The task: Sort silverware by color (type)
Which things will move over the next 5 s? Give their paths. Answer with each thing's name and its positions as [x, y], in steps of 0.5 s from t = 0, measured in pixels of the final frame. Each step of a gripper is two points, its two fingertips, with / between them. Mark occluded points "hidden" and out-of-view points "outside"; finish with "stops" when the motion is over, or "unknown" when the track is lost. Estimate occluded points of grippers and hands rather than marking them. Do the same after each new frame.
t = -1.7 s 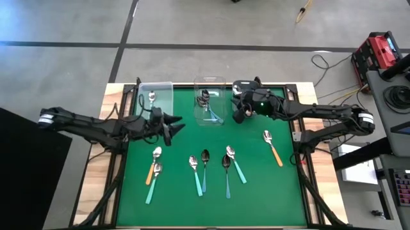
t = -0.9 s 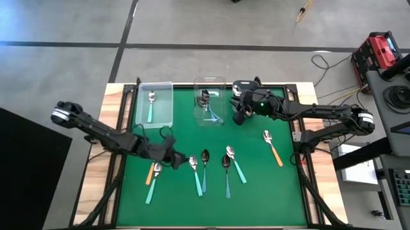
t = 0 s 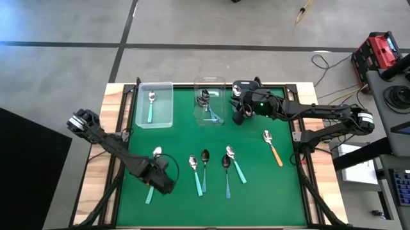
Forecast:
teal-handled spoon: [153, 183] [153, 183] [153, 183] [153, 184] [153, 184] [155, 159] [156, 133] [156, 108] [151, 92] [151, 95] [152, 98]
robot's left gripper: [157, 180]/[164, 184] [150, 180]/[156, 184] [151, 181]/[158, 185] [152, 181]/[158, 185] [156, 184]/[157, 184] [162, 182]/[163, 182] [168, 146]/[168, 146] [164, 105]/[165, 106] [159, 93]/[160, 93] [154, 94]/[155, 95] [152, 95]/[153, 96]
robot's right gripper: [228, 101]/[230, 98] [228, 101]/[230, 99] [227, 104]/[228, 101] [227, 104]/[228, 102] [227, 104]/[228, 102] [227, 106]/[228, 104] [226, 107]/[227, 105] stops

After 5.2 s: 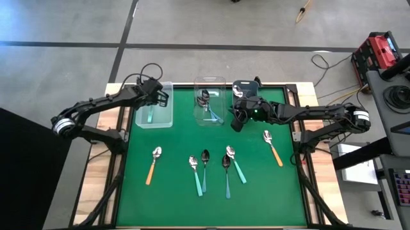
robot's left gripper: [153, 97]/[154, 97] [153, 100]/[154, 101] [153, 103]/[154, 103] [155, 104]/[155, 104] [156, 106]/[157, 106] [155, 107]/[155, 108] [155, 104]/[156, 104] [153, 103]/[154, 104] [156, 103]/[157, 103] stops

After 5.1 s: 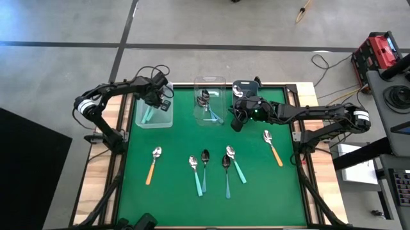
robot's left gripper: [156, 105]/[157, 106] [155, 106]/[156, 106] [155, 106]/[155, 107] [153, 105]/[155, 106] [152, 104]/[156, 106] [158, 99]/[162, 101] [173, 96]/[176, 99] [176, 103]/[179, 107] [179, 109]/[181, 113] stops
robot's right gripper: [228, 109]/[229, 107] [228, 109]/[229, 107] [228, 109]/[229, 107] [228, 109]/[229, 107] [228, 110]/[229, 107] [228, 109]/[229, 107] [227, 111]/[229, 110] [232, 120]/[233, 118] [229, 133]/[230, 131] [230, 143]/[231, 142] [248, 151]/[250, 150]

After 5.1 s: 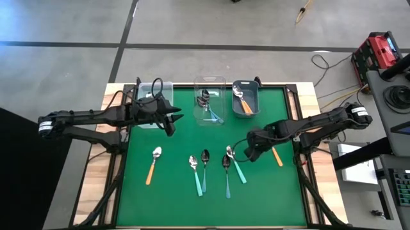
orange-handled spoon: [273, 148] [273, 148] [273, 148] [273, 148] [273, 148] [273, 149] [272, 149] [267, 148] [260, 148] [249, 139] [241, 125]
robot's right gripper: [253, 151]/[255, 150] [275, 148]/[277, 146] [271, 149]/[276, 146] [269, 152]/[275, 147] [270, 153]/[275, 149] [271, 152]/[272, 151] [270, 151]/[271, 151] [268, 151]/[269, 151] [259, 150]/[260, 149] [248, 145]/[249, 144] [237, 127]/[238, 126]

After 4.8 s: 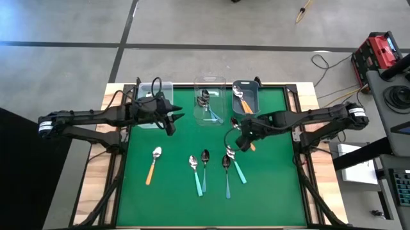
orange-handled spoon: [243, 134] [239, 112] [238, 98] [242, 97] [243, 97] [243, 97] stops
robot's left gripper: [182, 109]/[184, 114] [183, 108]/[185, 112] [180, 93]/[182, 98] [175, 86]/[178, 91] stops
robot's right gripper: [242, 136]/[243, 135] [232, 112]/[232, 111] [238, 98]/[239, 98] [243, 97]/[244, 97] [244, 99]/[245, 99] stops

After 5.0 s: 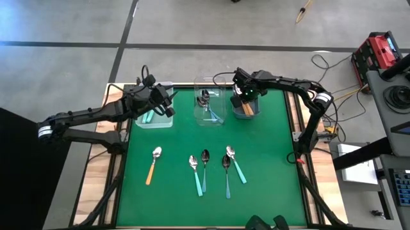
robot's left gripper: [174, 86]/[177, 90] [174, 86]/[177, 90] [174, 86]/[177, 90] [174, 86]/[177, 90] [174, 86]/[177, 90] [174, 86]/[177, 90] [174, 86]/[177, 90] [174, 86]/[177, 90] [174, 86]/[177, 90] [174, 86]/[177, 90] [173, 94]/[176, 98]

